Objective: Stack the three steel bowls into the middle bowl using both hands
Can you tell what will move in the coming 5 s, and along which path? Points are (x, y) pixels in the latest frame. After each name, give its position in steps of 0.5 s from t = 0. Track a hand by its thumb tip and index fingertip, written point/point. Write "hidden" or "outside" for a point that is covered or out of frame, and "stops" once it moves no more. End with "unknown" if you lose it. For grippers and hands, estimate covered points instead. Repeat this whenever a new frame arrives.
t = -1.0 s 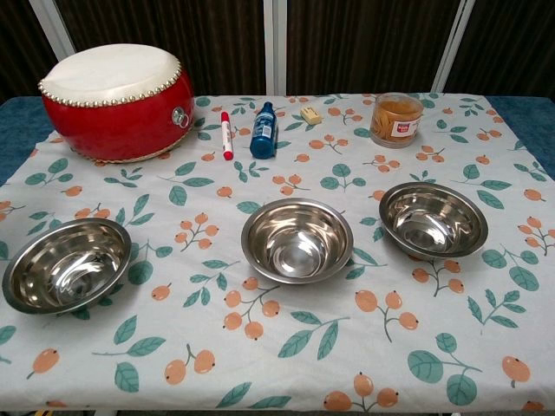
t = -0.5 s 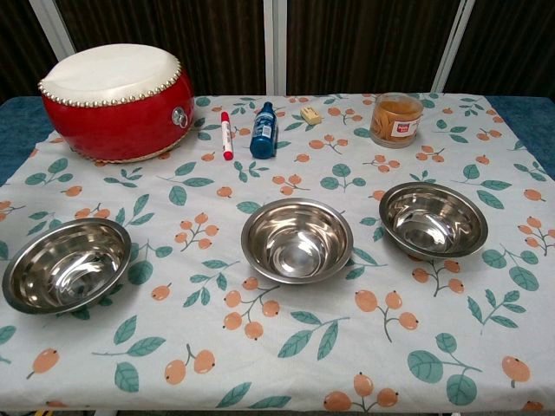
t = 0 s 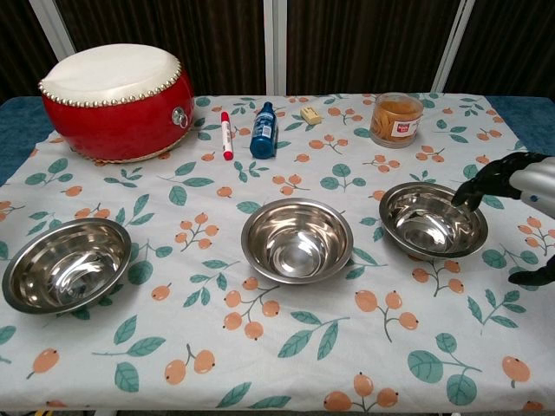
steel bowl: (433, 221) (433, 221) (421, 211) (405, 179) (335, 195) (299, 232) (293, 240) stops
steel bowl: (68, 266) (68, 266) (68, 266) (68, 266) (68, 266) (68, 266) (68, 266) (68, 266) (61, 266) (64, 259) (113, 225)
right robot hand: (510, 278)/(454, 204) (453, 272)/(419, 231) (425, 249)/(428, 239) (413, 215)/(419, 203) (348, 234)/(353, 222) (369, 233)/(300, 147) (448, 129)/(474, 32) (486, 102)/(545, 9) (496, 100)/(553, 9) (505, 97)/(553, 9) outside
left robot hand: outside outside outside outside outside outside (0, 277)/(37, 193) (10, 330)/(62, 269) (32, 325)/(64, 290) (48, 310)/(45, 291) (99, 277)/(80, 264)

